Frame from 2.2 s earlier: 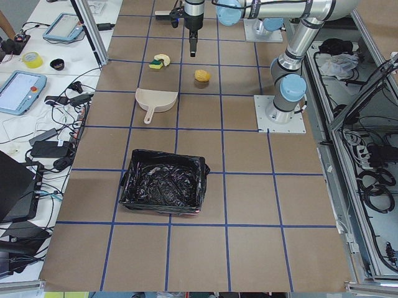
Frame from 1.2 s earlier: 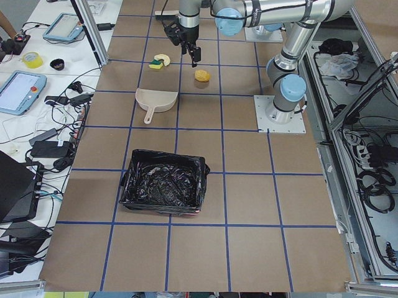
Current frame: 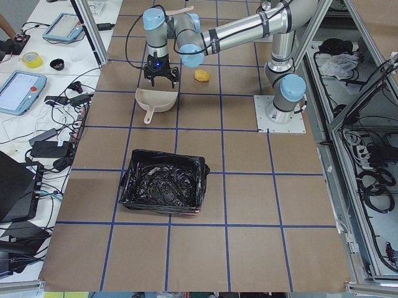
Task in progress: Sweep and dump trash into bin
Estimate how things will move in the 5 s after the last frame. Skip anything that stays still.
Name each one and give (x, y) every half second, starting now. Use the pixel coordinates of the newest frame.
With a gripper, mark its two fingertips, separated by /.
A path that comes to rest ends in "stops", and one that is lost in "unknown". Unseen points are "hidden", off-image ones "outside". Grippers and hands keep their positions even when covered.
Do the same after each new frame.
beige dustpan: (155, 102) (155, 102) (155, 102) (155, 102) (155, 102) (155, 102) (155, 102) (155, 100) (155, 91) (155, 82) (156, 79)
robot's left gripper: (173, 88)/(155, 86) (158, 97)/(140, 96) (155, 109)/(138, 109) (156, 112)/(139, 112) (156, 114)/(139, 113) (156, 118)/(140, 117) (152, 121)/(146, 120) (151, 119)/(145, 119) (150, 109)/(143, 109) (152, 98)/(146, 98) (154, 94)/(148, 95)
robot's right gripper: (187, 3)/outside outside outside (185, 6)/outside (185, 11)/(184, 3) (188, 14)/(188, 8) (190, 15)/(191, 8) (188, 15)/(189, 9) (185, 15)/(186, 9) stops

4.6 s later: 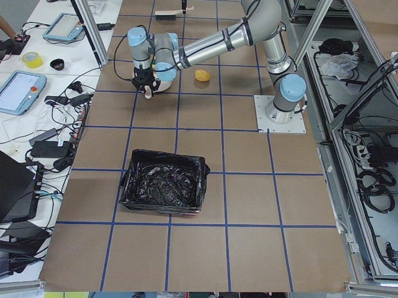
beige dustpan: (155, 81) (156, 79) (157, 77) (157, 75) stops
hand brush with black bristles: (171, 14) (171, 14) (171, 14) (171, 13) (170, 11) (165, 9) (161, 9) (162, 20) (164, 33) (166, 46) (167, 48)
robot's left gripper: (152, 97)/(146, 97) (154, 94)/(148, 94) (155, 91)/(149, 91) (156, 90)/(150, 90) stops
robot's right gripper: (184, 16)/(185, 10) (183, 15)/(184, 10) (184, 16)/(185, 12) (184, 15)/(184, 13) (183, 14)/(183, 12) (180, 8)/(180, 6) (175, 13)/(175, 11) (172, 23)/(172, 21) (173, 36)/(173, 33) (178, 47)/(179, 45) (181, 56)/(182, 54)

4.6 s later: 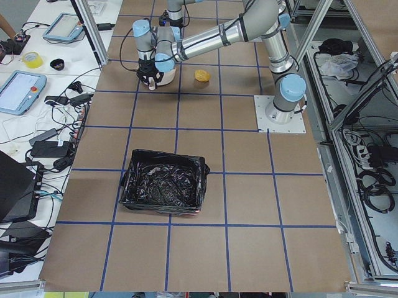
beige dustpan: (157, 74) (158, 73) (158, 71) (159, 69) (159, 66) (159, 63) (164, 62) (172, 66) (180, 75) (189, 86) (198, 96)
hand brush with black bristles: (167, 48) (167, 48) (167, 49) (167, 50) (162, 32) (160, 16) (162, 8) (166, 11) (168, 12) stops
robot's left gripper: (156, 89)/(150, 89) (157, 87)/(151, 87) (157, 87)/(151, 87) (157, 85)/(151, 85) (156, 83)/(151, 83) (156, 80)/(150, 79) (162, 76)/(156, 76) (172, 86)/(166, 85) (184, 100)/(178, 99) (191, 111)/(185, 110) (198, 117)/(192, 116)
robot's right gripper: (179, 49)/(179, 46) (182, 58)/(182, 55) (184, 62)/(184, 60) (178, 56)/(179, 53) (176, 37)/(177, 35) (174, 19)/(175, 16) (176, 8)/(177, 6) (180, 13)/(180, 11) (180, 11)/(181, 9) (182, 12)/(182, 10) (184, 12)/(184, 10)

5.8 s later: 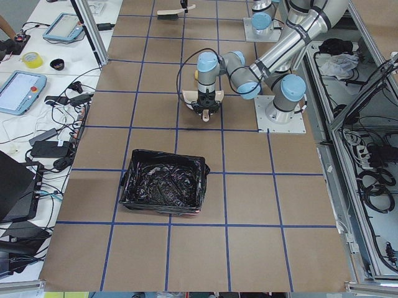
beige dustpan: (203, 101) (203, 97) (203, 95) stops
hand brush with black bristles: (173, 13) (173, 13) (174, 13) (174, 13) (175, 13) (175, 14) (175, 14) (173, 15) (170, 16) (173, 28) (181, 42)
robot's left gripper: (208, 118)/(202, 119) (209, 114)/(203, 114) (208, 109)/(202, 109) stops
robot's right gripper: (186, 14)/(187, 13) (187, 15)/(187, 13) (187, 15)/(188, 11) (185, 13)/(186, 6) (183, 10)/(185, 3) (184, 12)/(186, 5) (188, 16)/(190, 10) (189, 16)/(190, 13) (186, 16)/(186, 14) (186, 28)/(186, 26) (202, 43)/(202, 40)

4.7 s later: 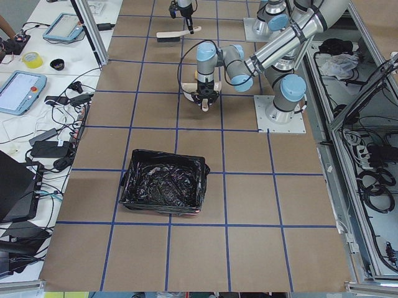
beige dustpan: (202, 93) (201, 92) (201, 90) (200, 87) (199, 82) (195, 75) (188, 71) (180, 67) (173, 67) (166, 84) (160, 100)
hand brush with black bristles: (175, 35) (185, 47) (196, 59) (200, 67) (196, 65) (191, 52) (184, 38) (177, 23) (171, 12) stops
green and yellow sponge: hidden hidden hidden hidden hidden hidden hidden hidden (175, 66) (169, 83) (163, 99)
robot's left gripper: (207, 108)/(201, 109) (207, 108)/(201, 109) (207, 108)/(201, 108) (205, 102)/(199, 102) (204, 100)/(198, 100) (199, 94)/(194, 93) (197, 90)/(192, 89) (185, 80)/(179, 80) (177, 86)/(170, 86) (171, 101)/(164, 101) (164, 123)/(156, 123)
robot's right gripper: (192, 35)/(191, 32) (210, 48)/(209, 46) (220, 58)/(220, 55) (221, 68)/(221, 65) (216, 66)/(217, 63) (211, 49)/(211, 47) (204, 36)/(204, 33) (193, 22)/(194, 19) (186, 14)/(186, 12) stops

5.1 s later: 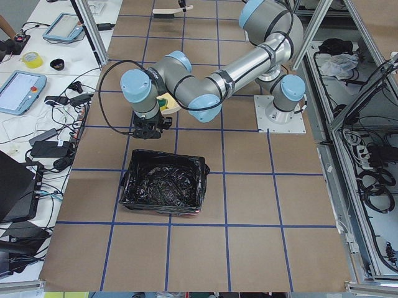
beige dustpan: (158, 105) (155, 127) (152, 148) (154, 168) (162, 187) (156, 193) (149, 196) (147, 198) (150, 200) (152, 201) (152, 198)
green and yellow sponge: (161, 104) hidden hidden hidden hidden hidden (150, 197) hidden hidden hidden hidden
pale curved bread piece: hidden hidden hidden hidden hidden hidden (157, 193) (160, 189) (165, 183) (168, 179) (168, 179)
orange-yellow bread roll: hidden hidden (152, 140) (158, 149) (169, 168) (170, 171) (170, 172) (166, 171) (159, 170) (155, 169) (154, 169)
robot's left gripper: (162, 131)/(154, 131) (155, 160)/(147, 160) (154, 185)/(145, 185) (164, 212)/(154, 212) (170, 232)/(161, 233) (163, 240)/(153, 240) (144, 230)/(134, 229) (136, 226)/(126, 224) (138, 222)/(128, 220) (143, 221)/(132, 219) (145, 218)/(135, 217)
robot's right gripper: (184, 13)/(185, 11) (185, 14)/(186, 12) (186, 14)/(186, 12) (187, 14)/(187, 12) (186, 15)/(187, 11) (185, 13)/(186, 7) (181, 3)/outside outside outside outside outside

